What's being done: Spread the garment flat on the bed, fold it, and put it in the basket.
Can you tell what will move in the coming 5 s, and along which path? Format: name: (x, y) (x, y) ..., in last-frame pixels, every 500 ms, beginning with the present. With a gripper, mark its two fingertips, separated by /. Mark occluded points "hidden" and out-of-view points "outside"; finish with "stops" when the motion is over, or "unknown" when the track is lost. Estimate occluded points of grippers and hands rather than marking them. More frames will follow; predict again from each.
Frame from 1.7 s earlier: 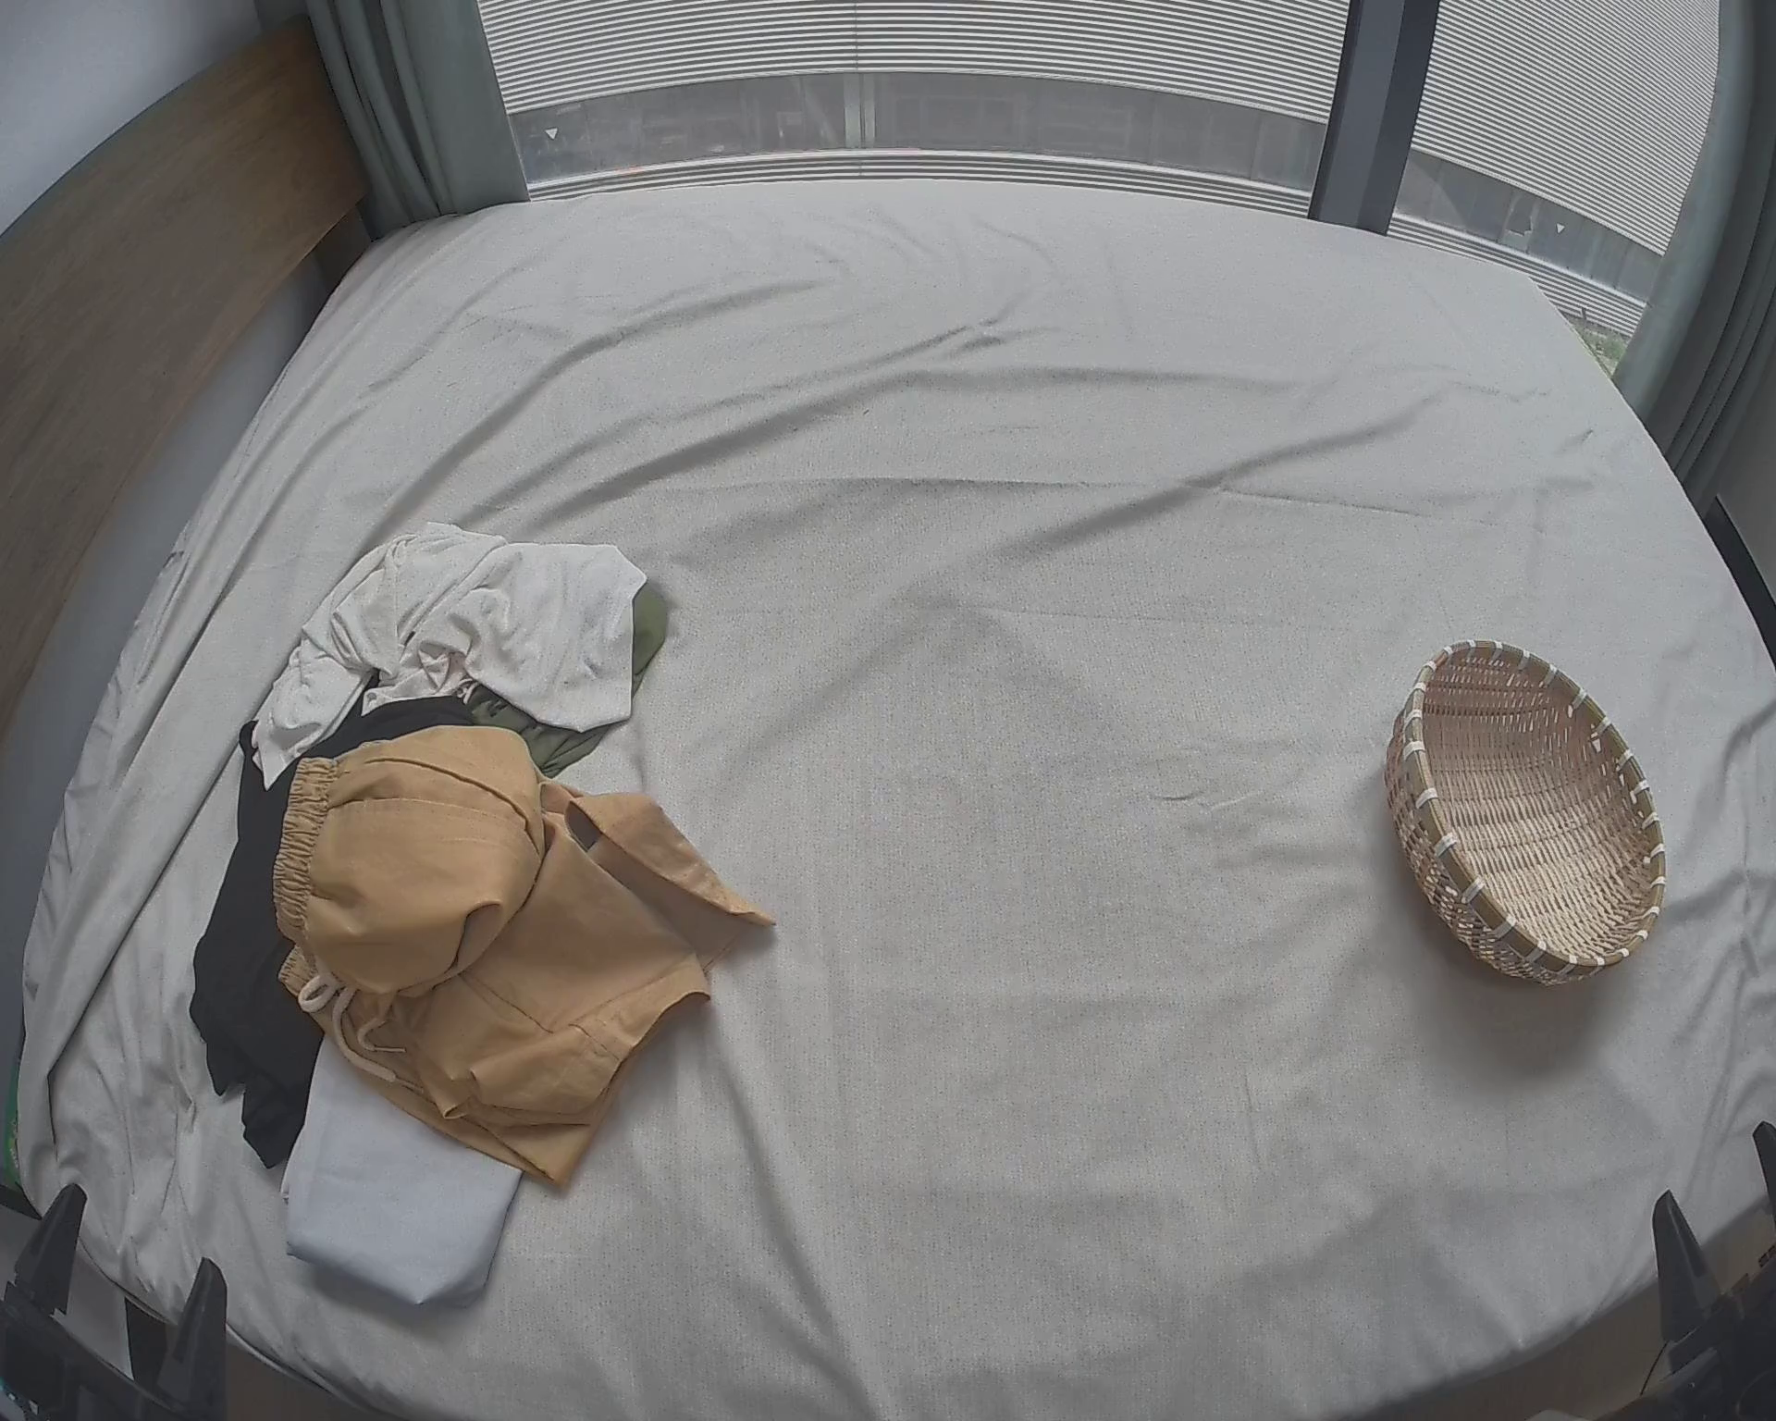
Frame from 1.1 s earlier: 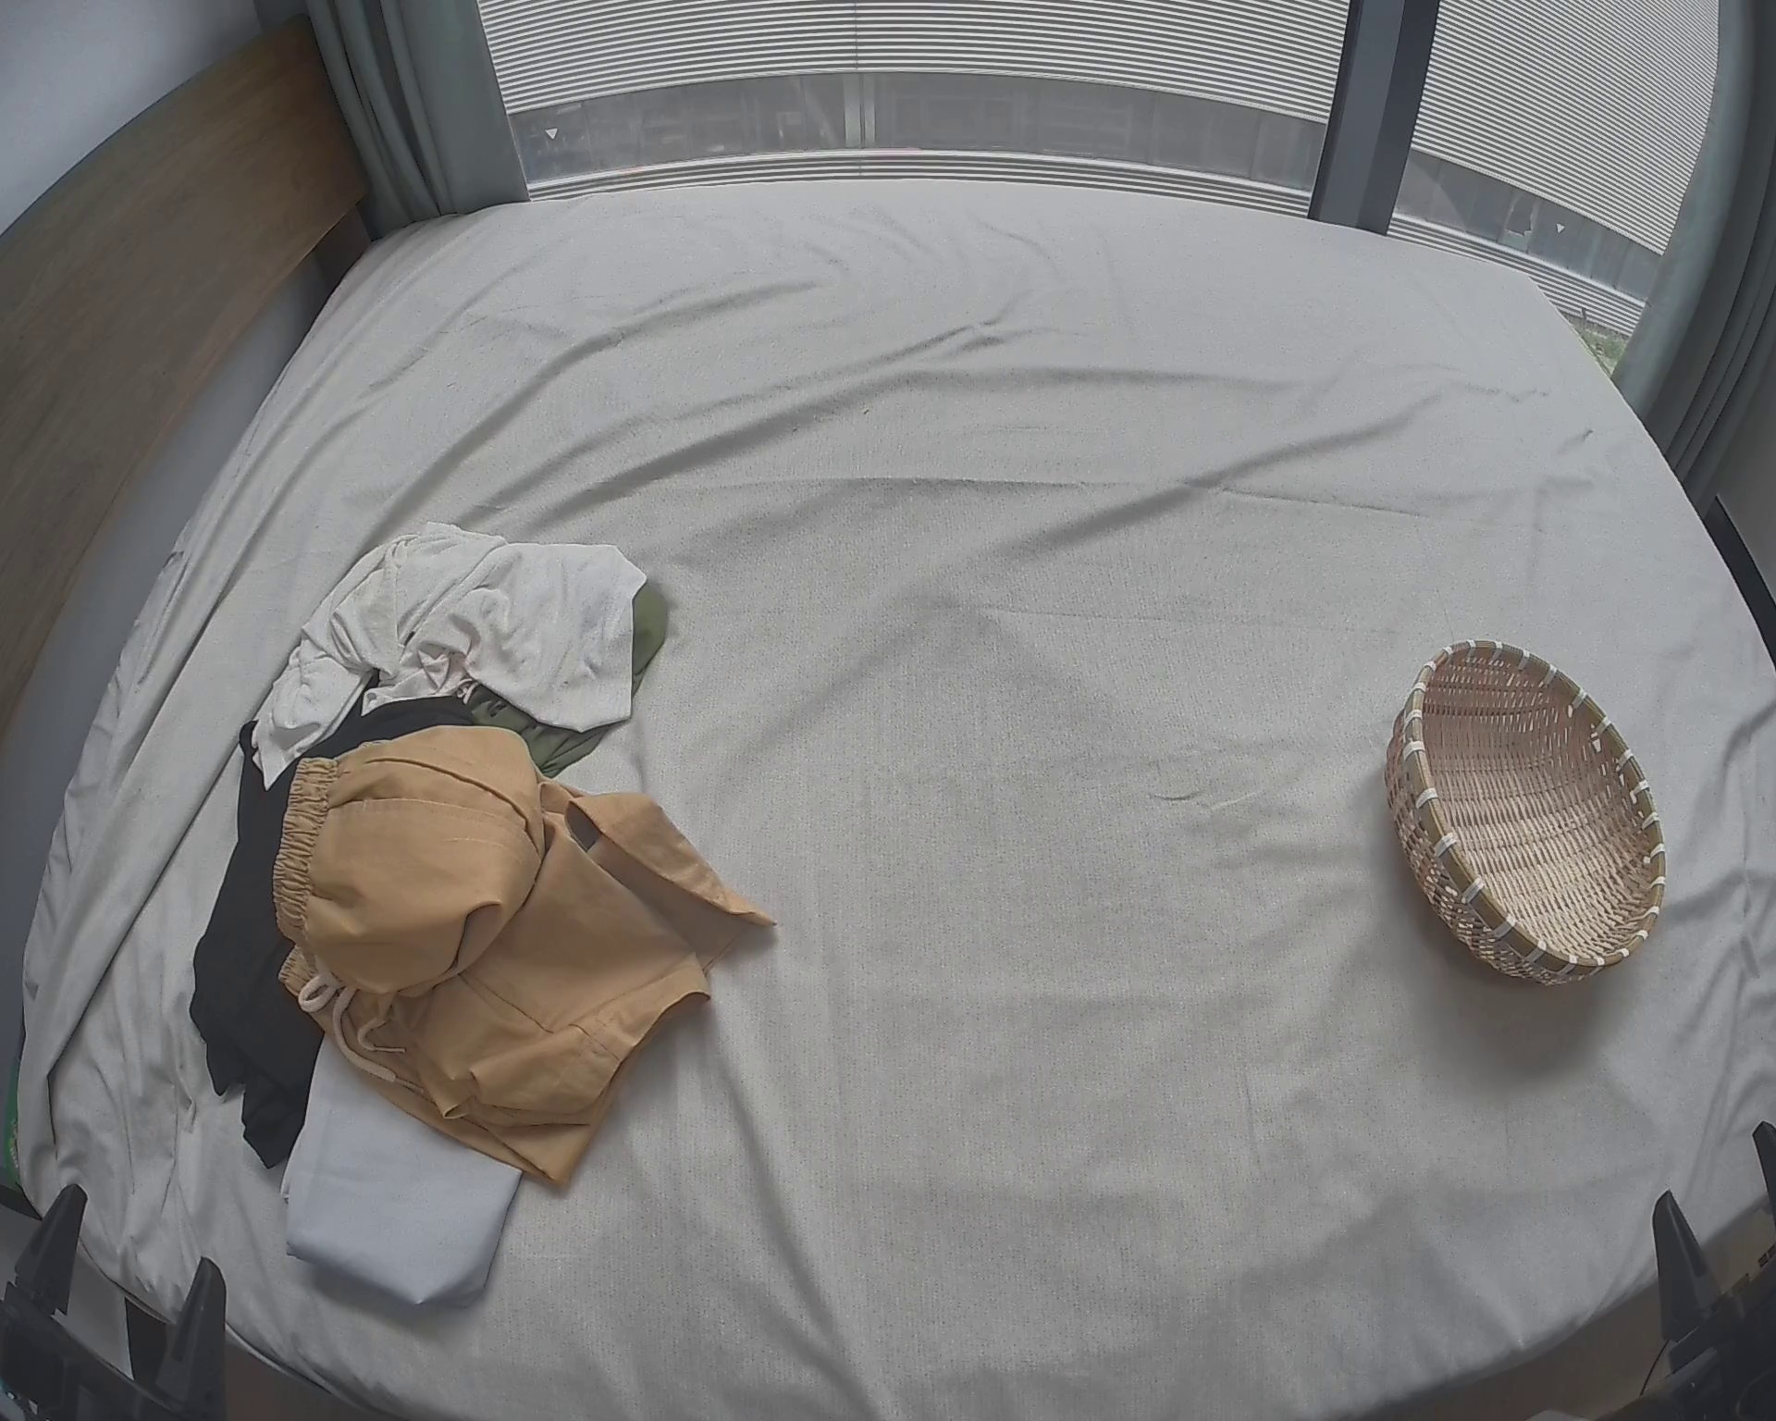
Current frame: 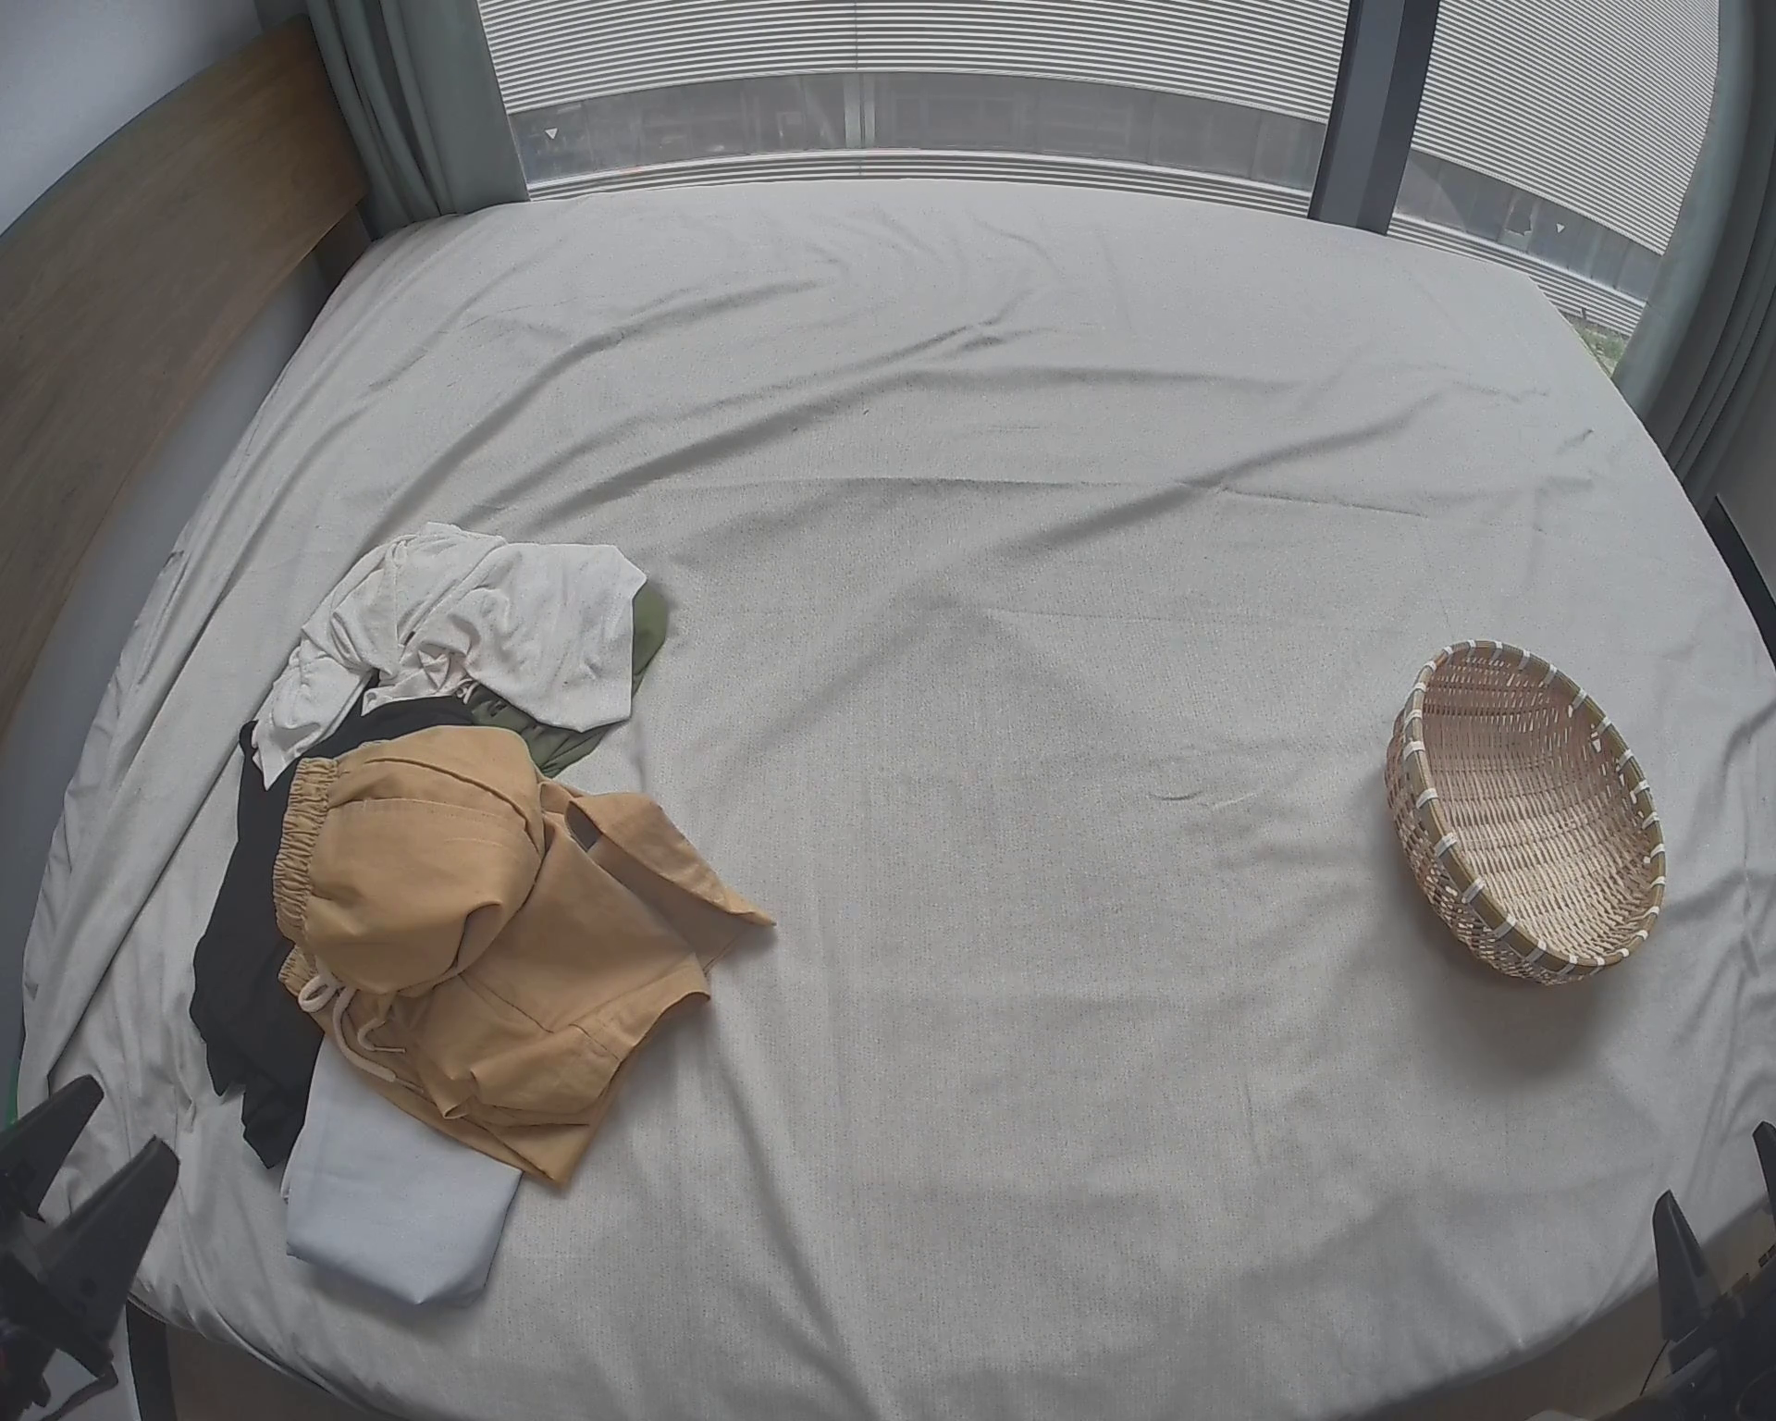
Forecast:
robot's left gripper: (99, 1070)/(164, 1132) (219, 1000)/(291, 991) (304, 1026)/(395, 1005) (370, 1072)/(467, 1053) (422, 1101)/(524, 1079) (458, 1142)/(562, 1121) (499, 1173)/(604, 1150) (526, 1190)/(629, 1169) (541, 1158)/(639, 1129) (548, 1146)/(636, 1117) (617, 1134)/(621, 1132)

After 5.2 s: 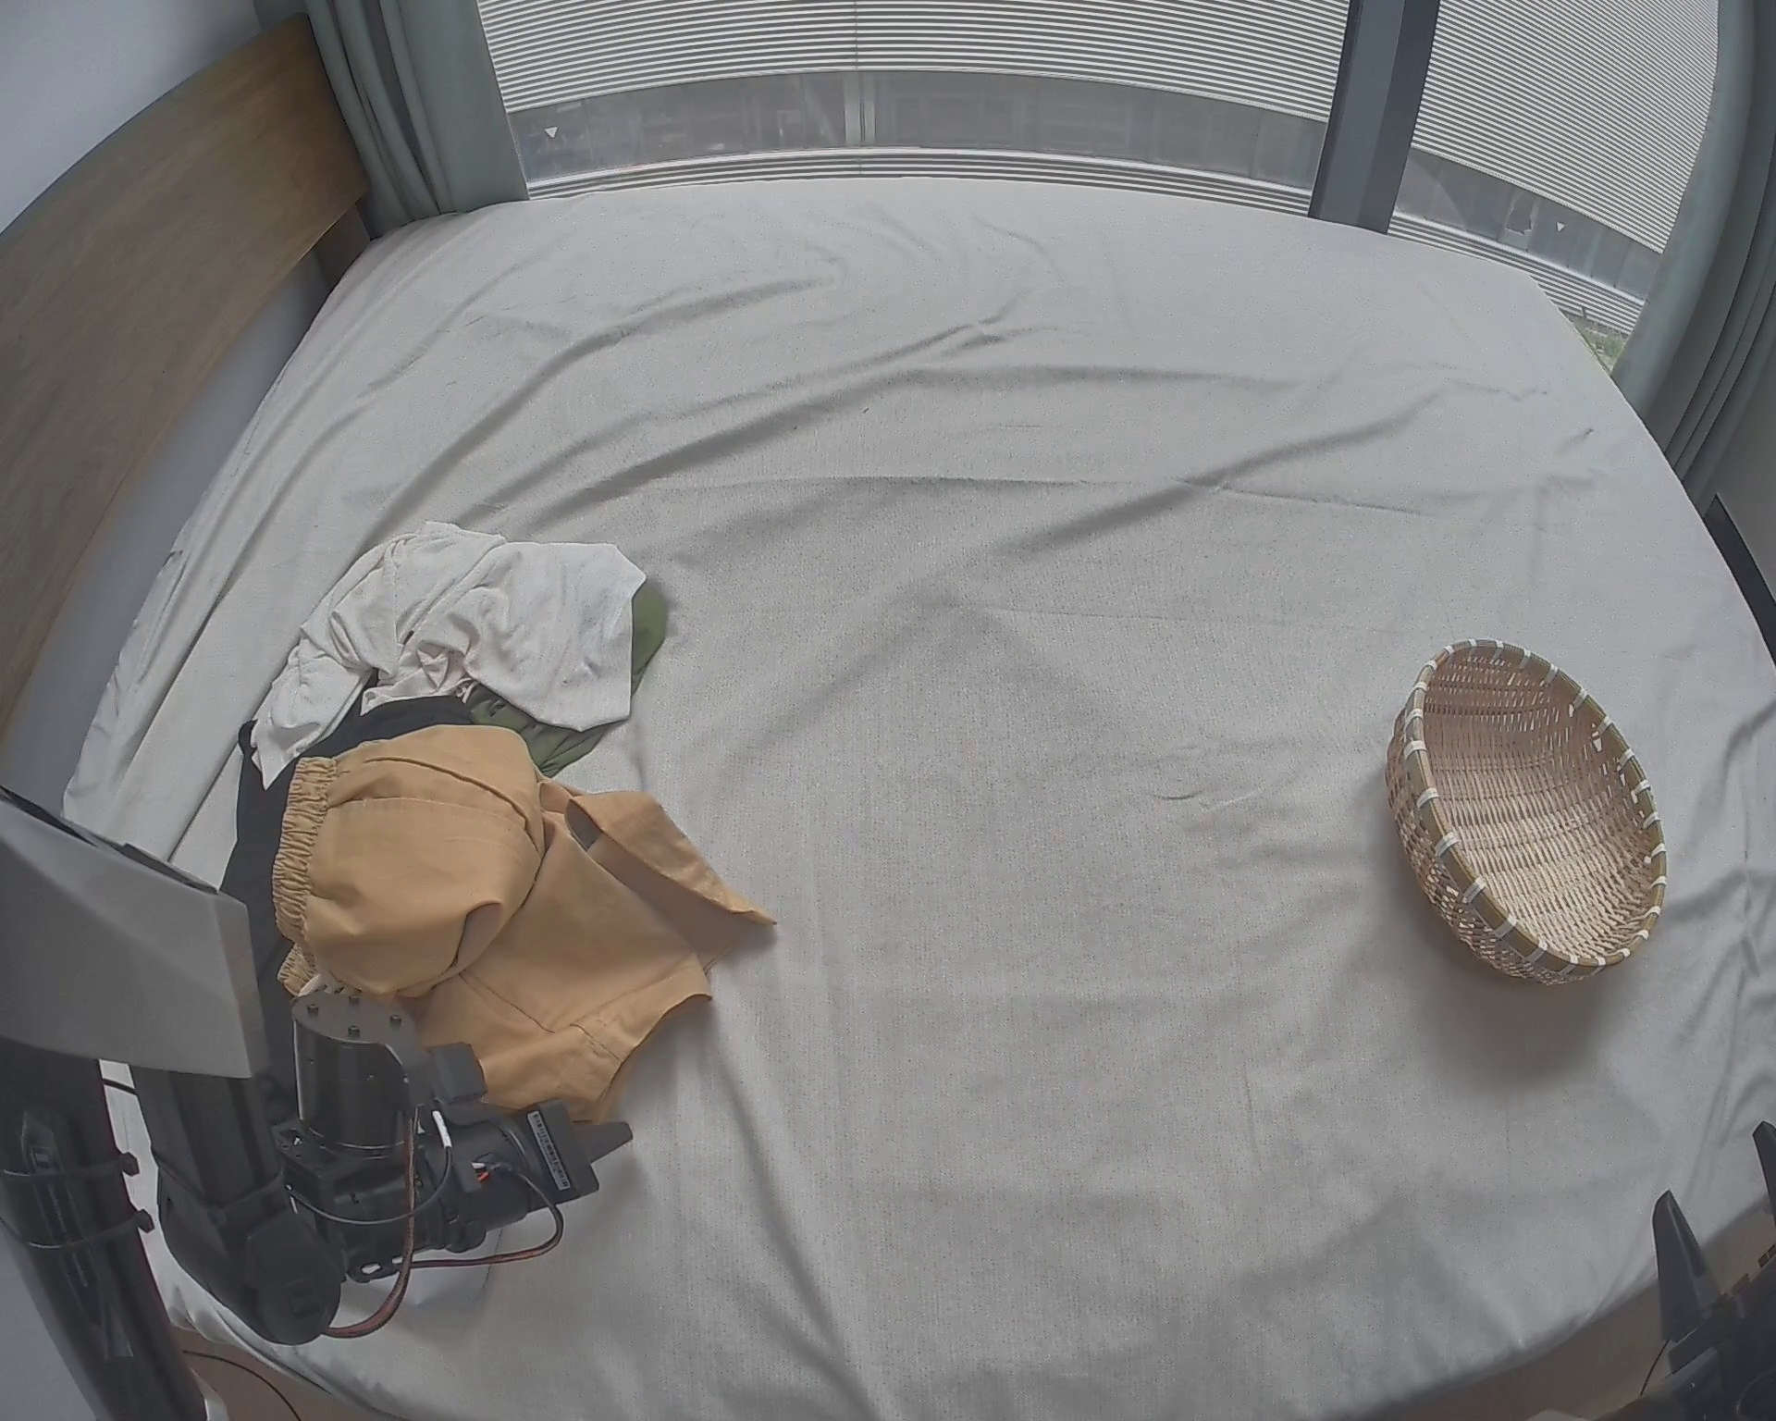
tan drawstring shorts: (494, 944) (494, 944) (496, 943) (505, 938) (514, 933) (561, 946) (616, 962) (680, 984) (742, 1007) (793, 1025) (844, 1044)
robot's left gripper: (622, 1138)/(626, 1136) (549, 1185)/(645, 1155) (543, 1153)/(642, 1118) (577, 1101)/(599, 1092) (613, 1095)/(621, 1092) (709, 1082)/(717, 1079) (795, 1084)/(804, 1081) (905, 1104)/(915, 1102) (974, 1120)/(983, 1119) (1050, 1152)/(1061, 1151) (1063, 1154)/(1074, 1154)

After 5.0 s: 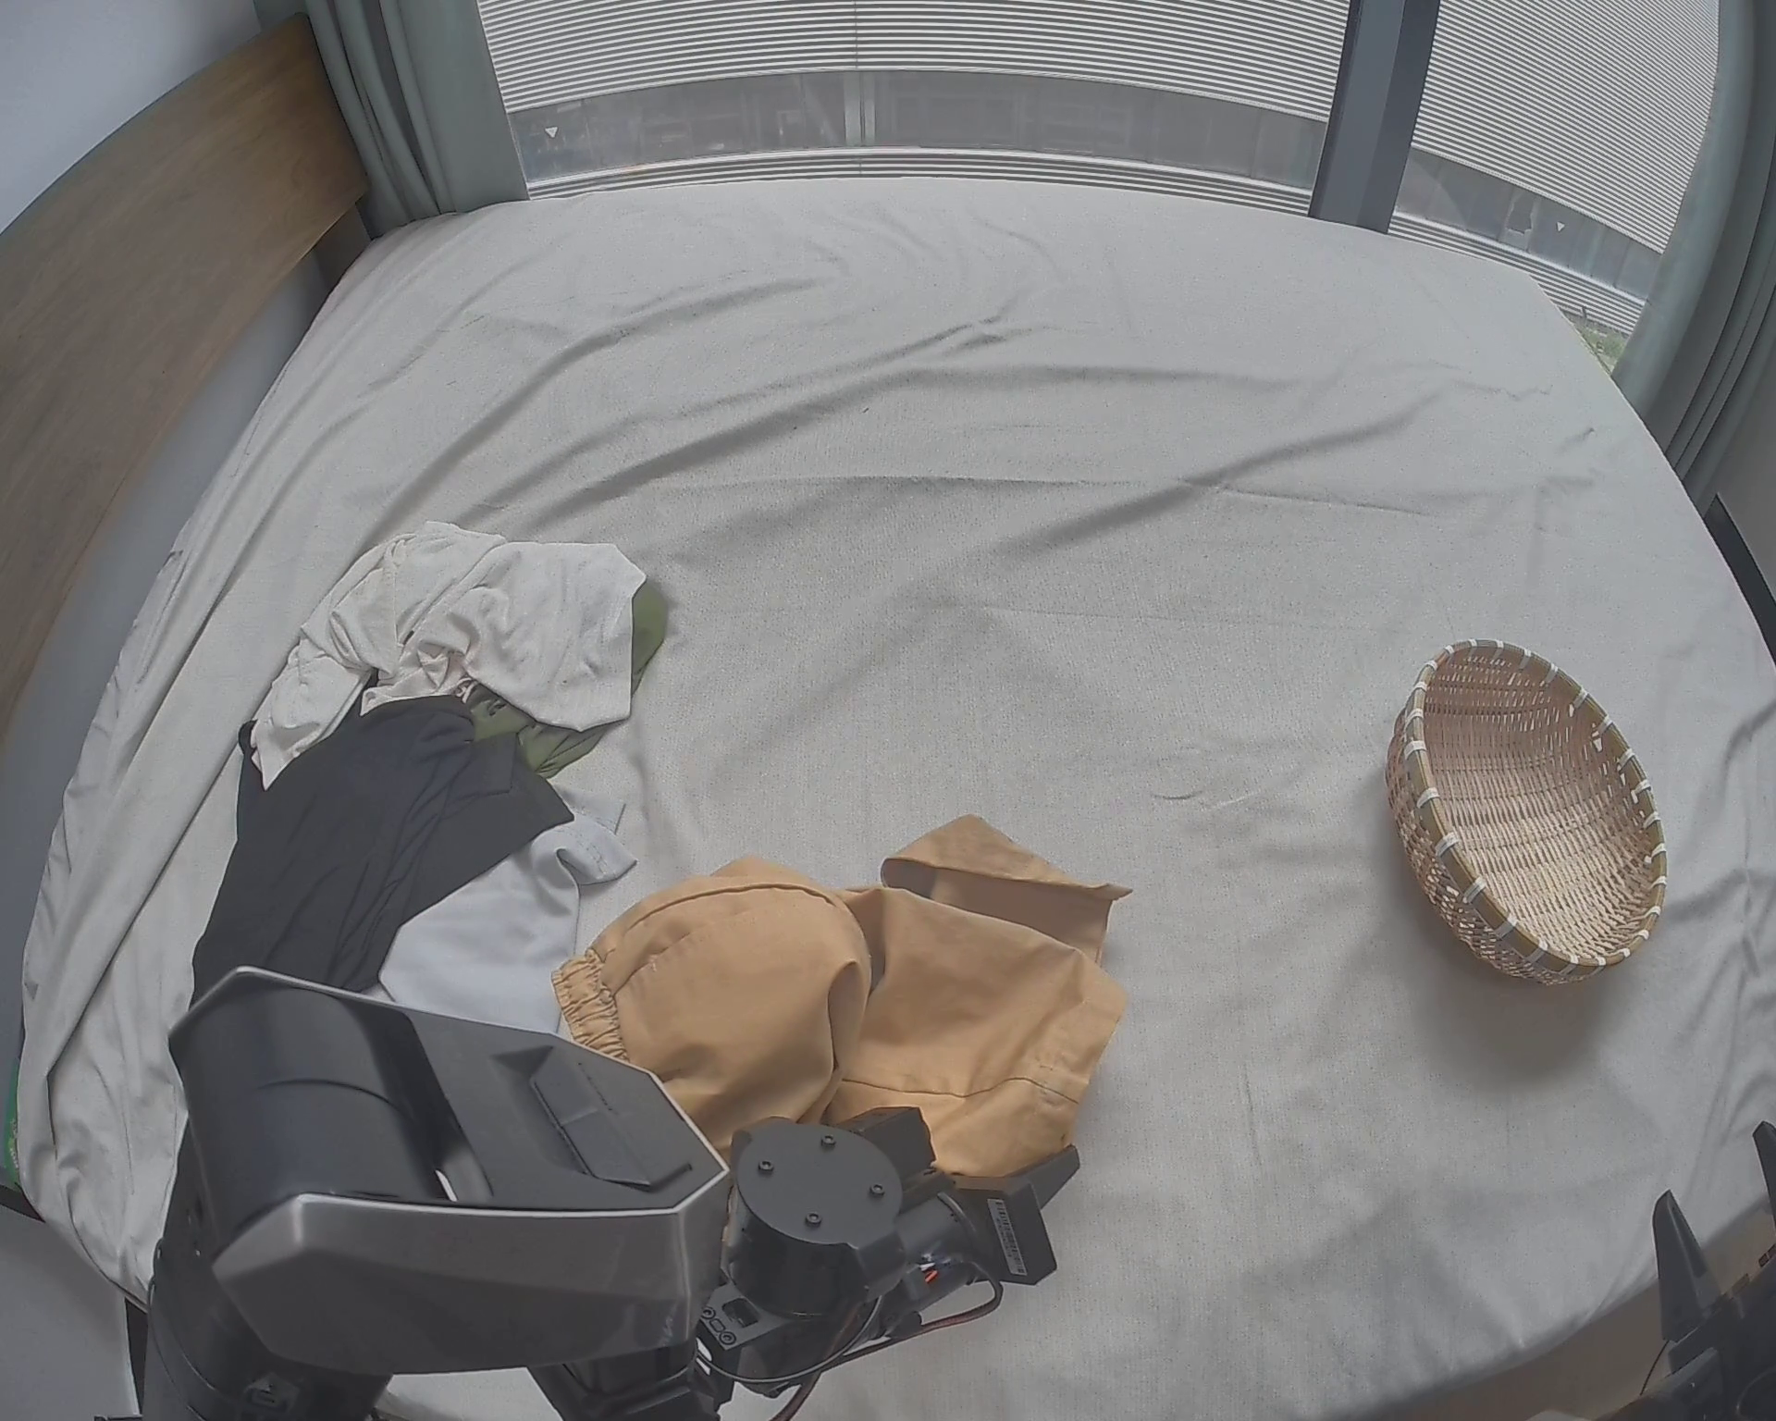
robot's left gripper: (1063, 1154)/(1074, 1154) (1062, 1162)/(1073, 1162) (1034, 1190)/(1169, 1191) (985, 1226)/(1132, 1240) (764, 1137)/(905, 1155) (557, 1012)/(674, 1002) (523, 1014)/(639, 1001) (521, 1044)/(634, 1031) (538, 1070)/(651, 1054) (568, 1081)/(683, 1066) (605, 1063)/(717, 1039)
robot's right gripper: (1673, 1187)/(1764, 1122) (1673, 1187)/(1764, 1122) (1673, 1187)/(1764, 1122) (1673, 1187)/(1764, 1122) (1670, 1189)/(1765, 1120) (1669, 1192)/(1765, 1118) outside (1693, 549)/(1724, 600) (1481, 534)/(1547, 592) (1335, 614)/(1421, 654) (1279, 645)/(1373, 679)

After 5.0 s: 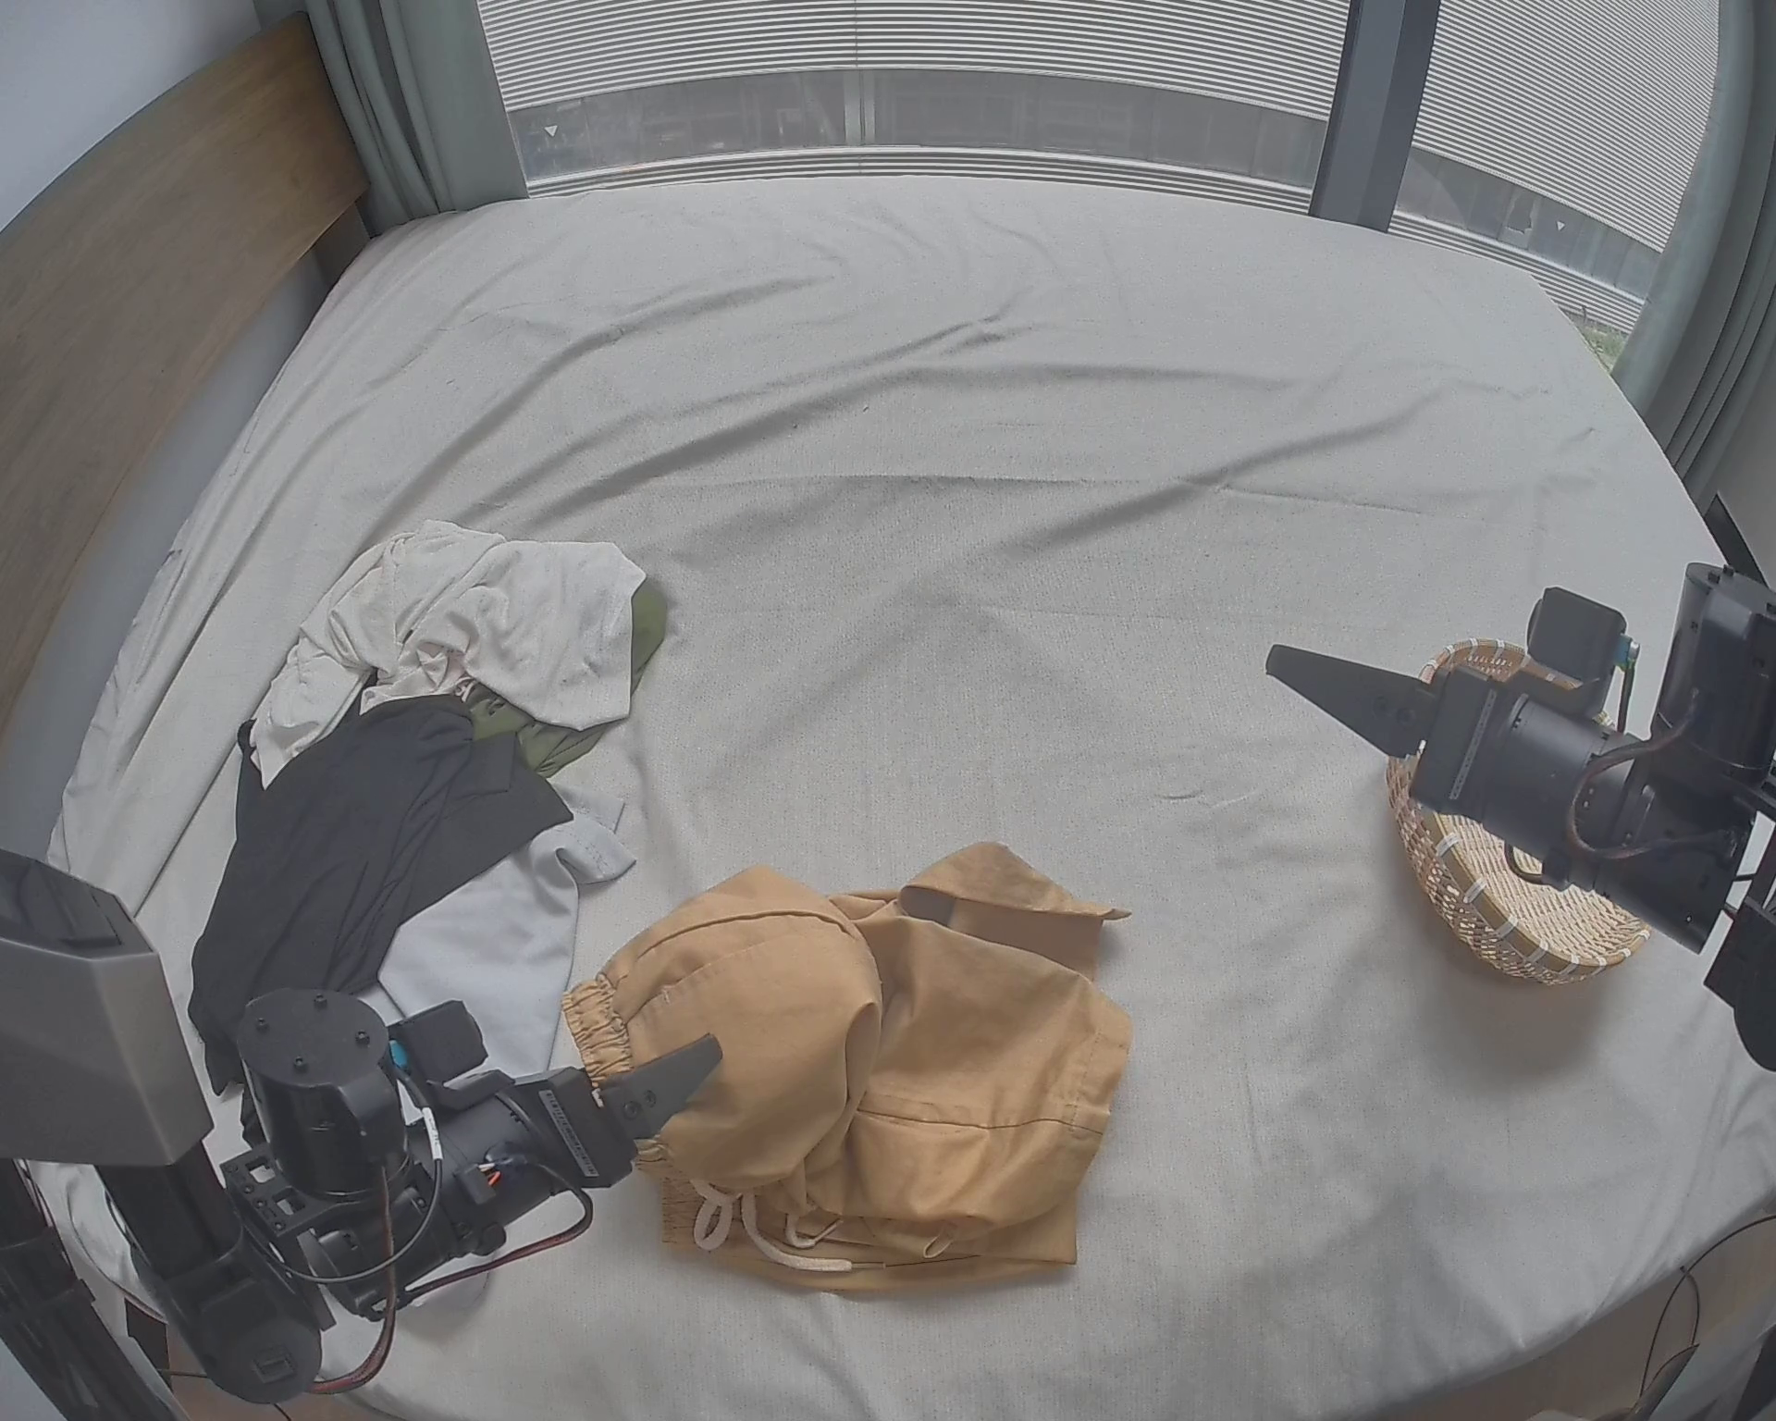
robot's left gripper: (605, 1063)/(717, 1039) (627, 997)/(726, 945) (634, 992)/(724, 942) (672, 958)/(677, 955) (655, 889)/(660, 886) (656, 870)/(661, 867) (656, 872)/(660, 869) (650, 878)/(655, 875) (650, 884)/(655, 880) stops
robot's right gripper: (1279, 645)/(1373, 679) (1276, 652)/(1370, 685) (1277, 658)/(1371, 691) (1276, 681)/(1369, 710) (1214, 786)/(1304, 806) (1188, 942)/(1276, 953) (1162, 1009)/(1249, 1011) (1105, 1037)/(1184, 1055) (1059, 1106)/(1139, 1127) (1016, 1115)/(1097, 1137) (1073, 1087)/(1077, 1088)

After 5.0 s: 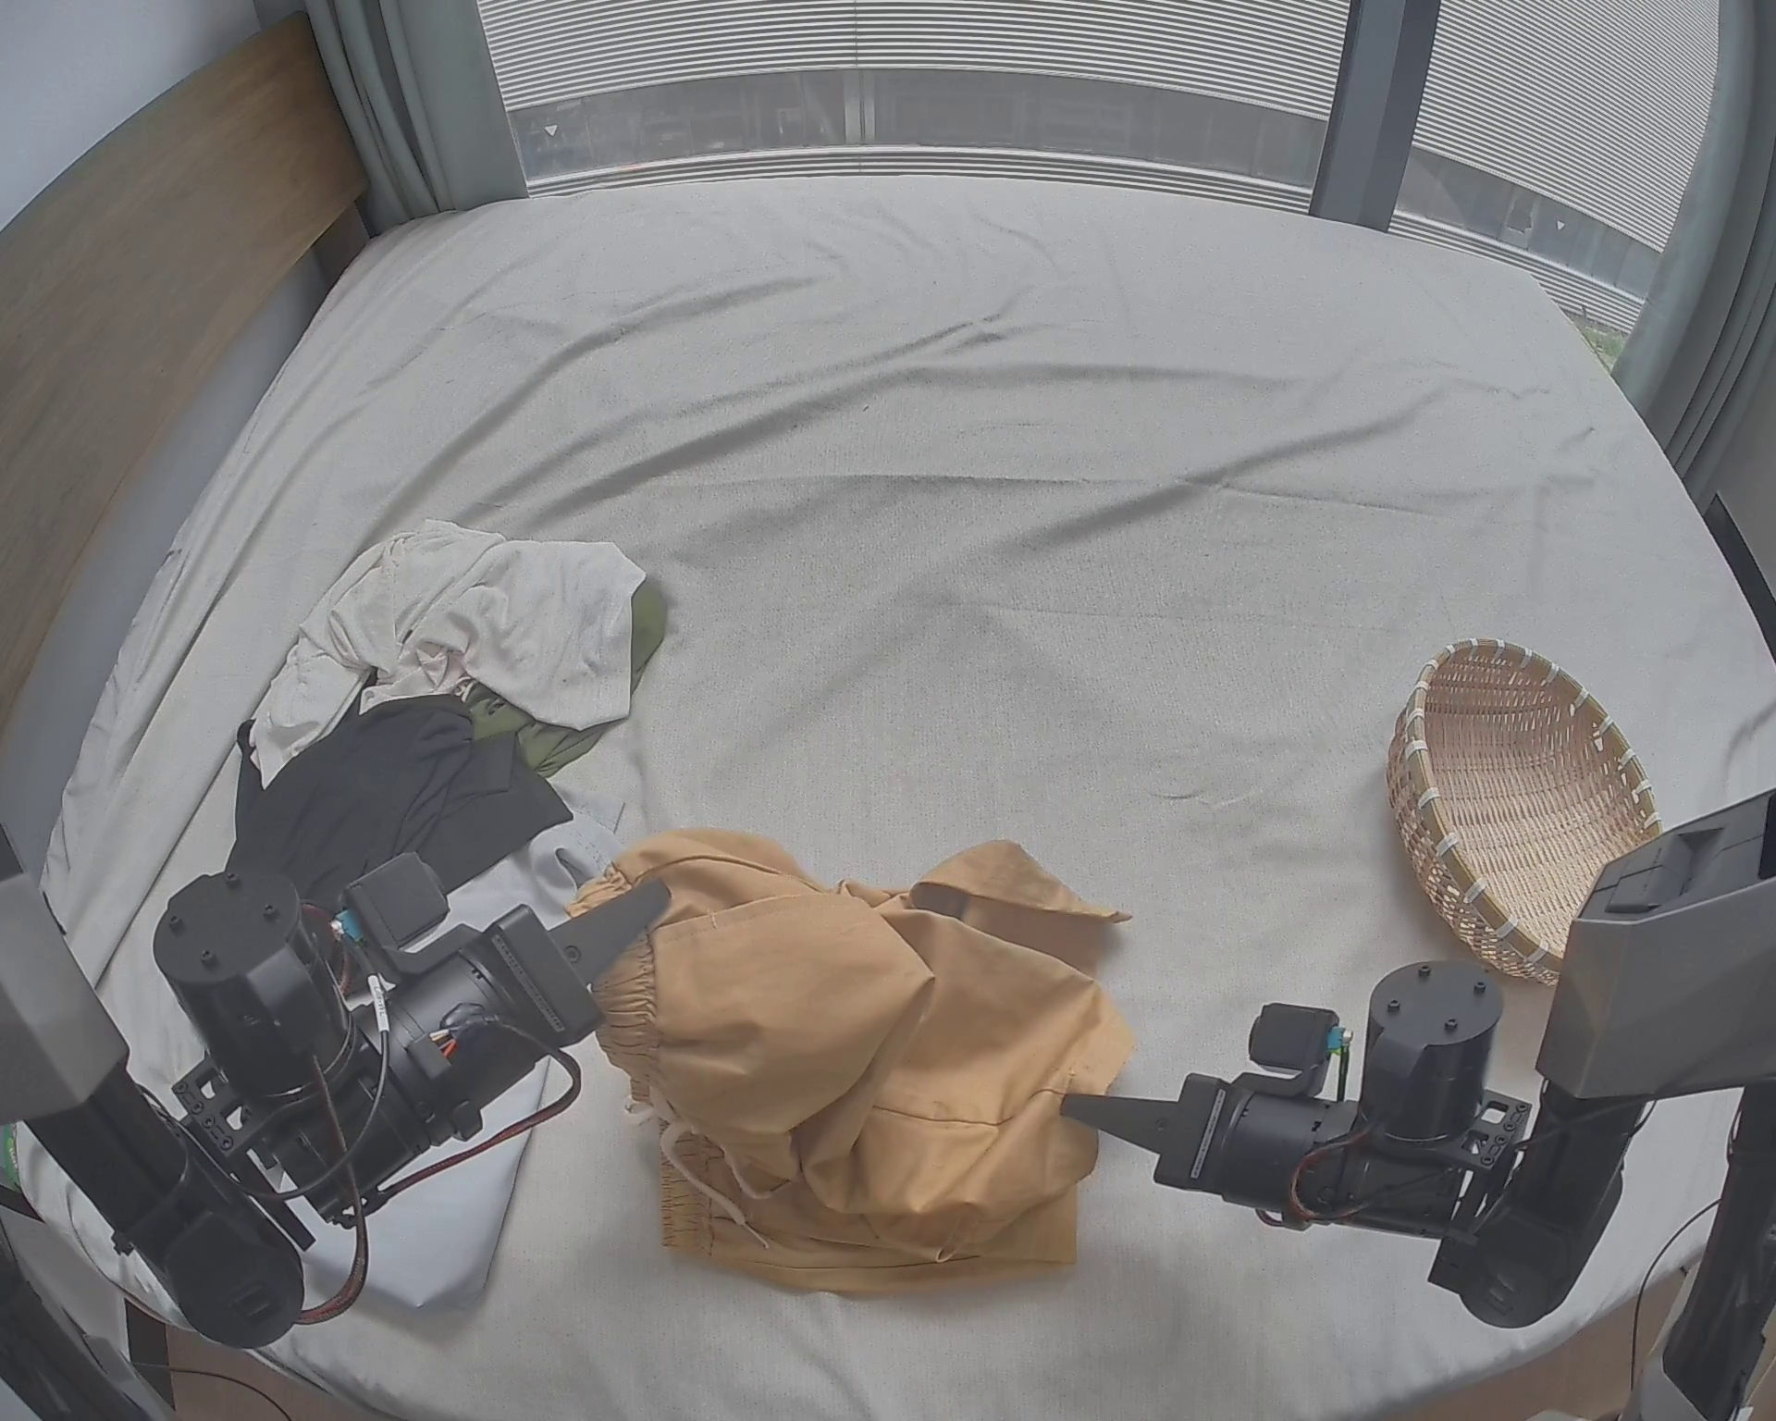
tan drawstring shorts: (855, 1055) (863, 1057) (863, 1057) (863, 1056) (863, 1055) (866, 1054) (880, 1046) (906, 1027) (940, 1005) (961, 983) (970, 960)
robot's left gripper: (656, 892)/(661, 889) (658, 894)/(663, 891) (658, 892)/(662, 889) (658, 891)/(662, 888) (660, 890)/(665, 887) (661, 882)/(665, 879) (663, 856)/(667, 853) (666, 811)/(670, 808) (670, 782)/(675, 779) (646, 746)/(651, 742) (595, 690)/(599, 686)
robot's right gripper: (1073, 1087)/(1077, 1088) (1104, 1074)/(1107, 1074) (1038, 1096)/(1110, 1100) (996, 1075)/(1073, 1076) (956, 1068)/(1037, 1067) (1000, 1057)/(1007, 1057) (1085, 1020)/(1089, 1020) (1173, 941)/(1176, 941) (1298, 819)/(1300, 821) (1352, 765)/(1353, 767) (1414, 748)/(1415, 749)

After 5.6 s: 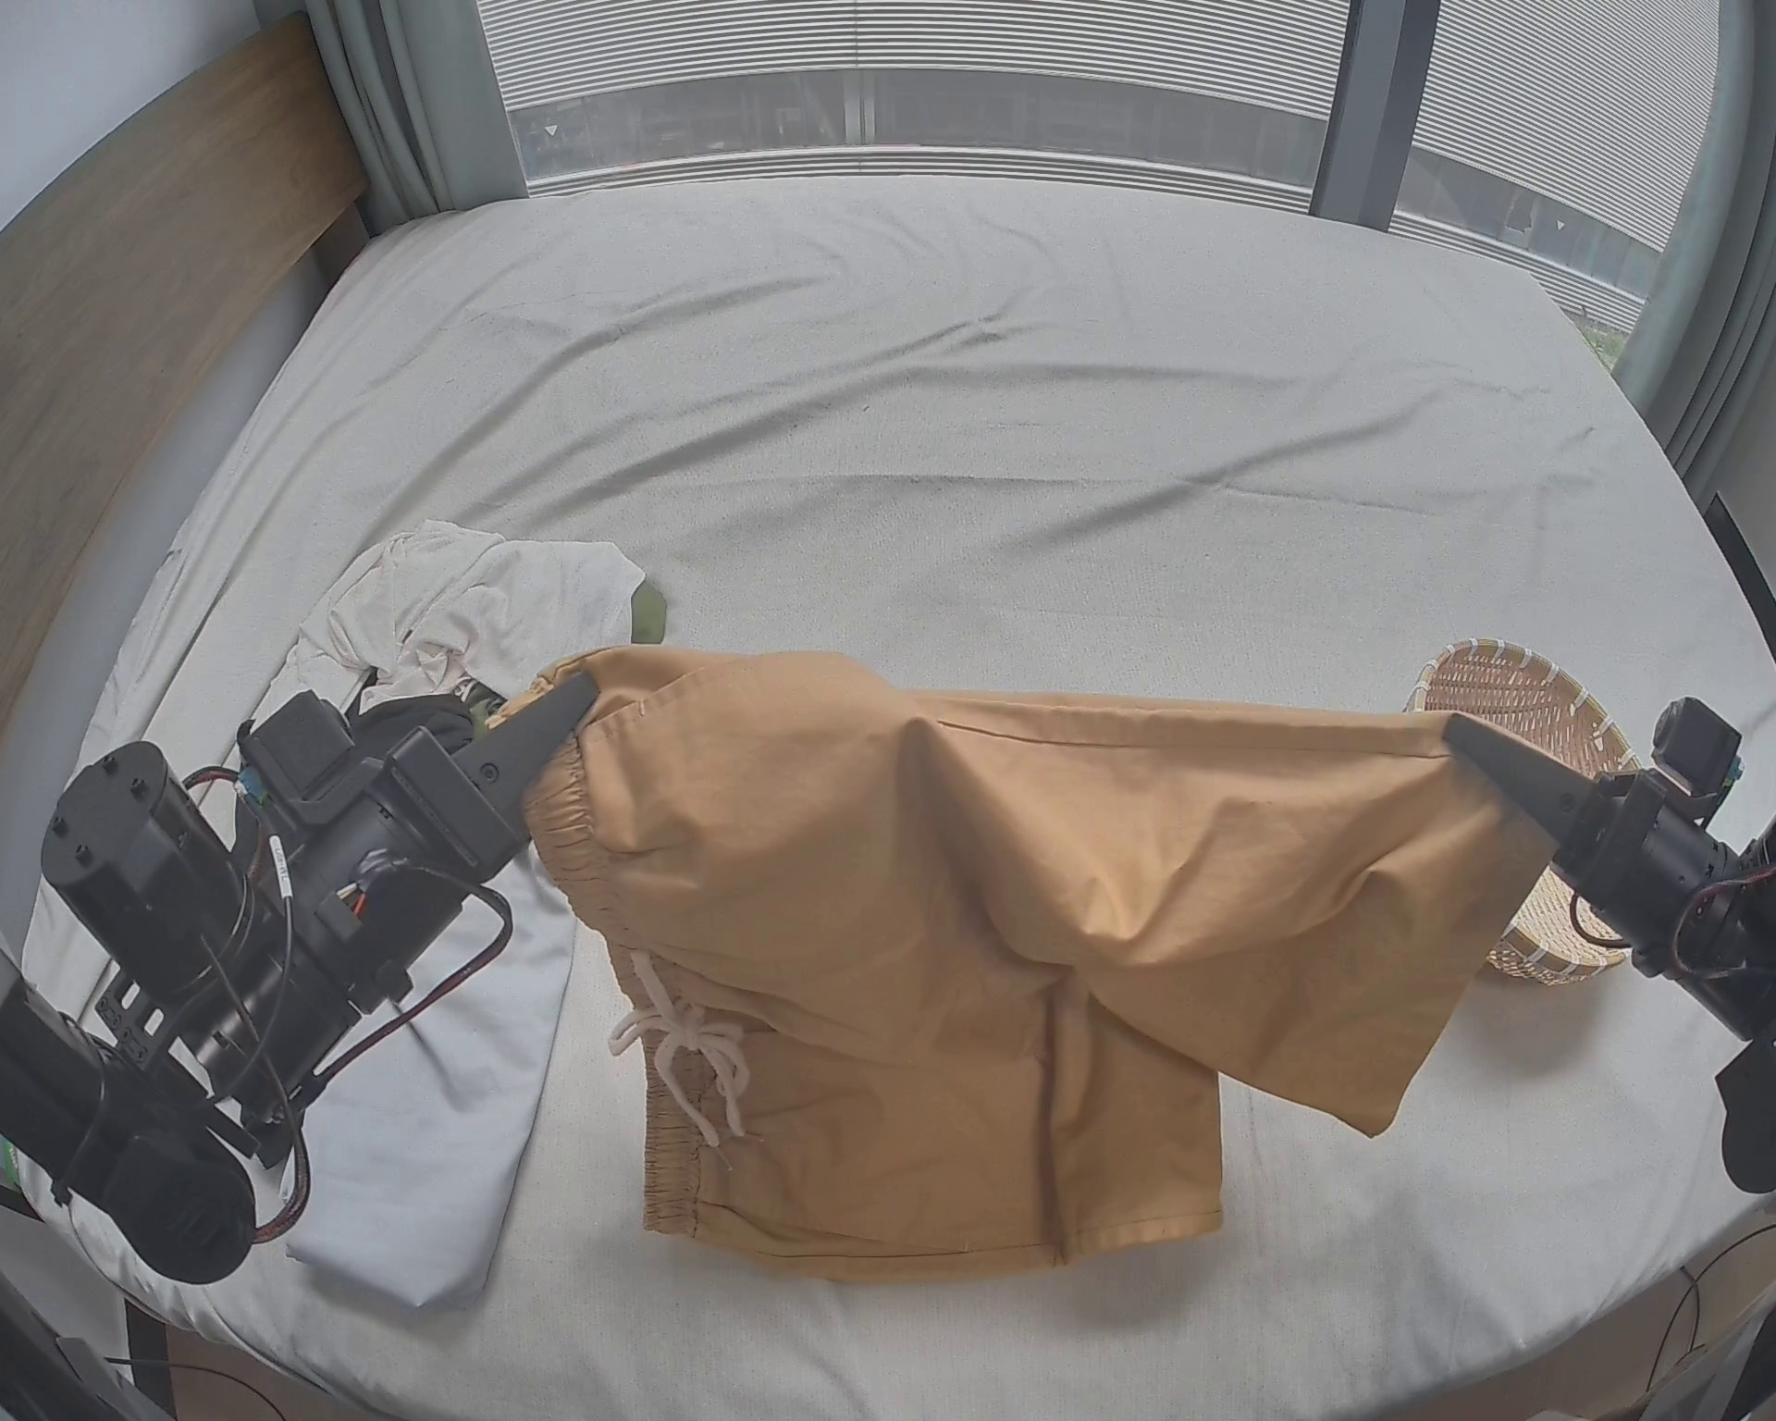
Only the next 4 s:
tan drawstring shorts: (982, 932) (980, 912) (984, 905) (985, 905) (985, 905) (983, 900) (982, 864) (974, 854) (963, 852)
robot's left gripper: (582, 689)/(585, 686) (520, 683)/(522, 680) (510, 682)/(513, 678) (505, 683)/(508, 680) (504, 685)/(507, 682) (502, 681)/(505, 678) (511, 625)/(515, 621) (537, 618)/(540, 614) (578, 619)/(582, 616)
robot's right gripper: (1462, 713)/(1462, 714) (1509, 661)/(1509, 662) (1537, 652)/(1536, 653) (1549, 651)/(1548, 652) (1550, 650)/(1549, 651) (1547, 647)/(1546, 647) (1521, 558)/(1521, 559) (1461, 550)/(1462, 551) (1425, 527)/(1426, 528)

